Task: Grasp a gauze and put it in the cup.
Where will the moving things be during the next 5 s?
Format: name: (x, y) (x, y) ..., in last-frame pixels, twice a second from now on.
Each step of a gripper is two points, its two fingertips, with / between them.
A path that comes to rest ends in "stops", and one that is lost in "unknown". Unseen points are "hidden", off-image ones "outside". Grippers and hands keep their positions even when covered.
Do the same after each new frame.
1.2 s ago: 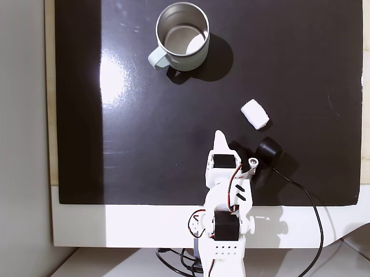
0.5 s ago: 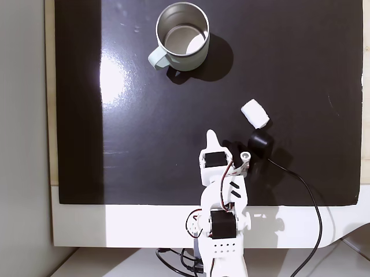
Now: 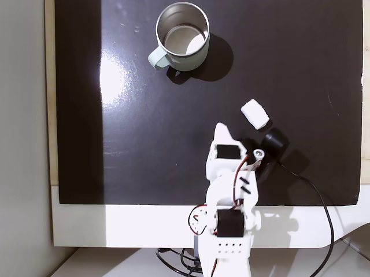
white gauze roll: (255, 114) (255, 114) (255, 114) (255, 114) (252, 115) (248, 117) (228, 120) (196, 124) (187, 87) (184, 68) (181, 48)
gripper: (221, 124)/(221, 124) (242, 115)/(251, 104) (244, 120)/(261, 102) (252, 125)/(270, 108) (249, 123)/(262, 110) (248, 123)/(251, 119) (236, 117)/(238, 114) (204, 125)/(205, 120) (196, 87)/(197, 82) (188, 56)/(190, 50) (186, 42)/(187, 37)

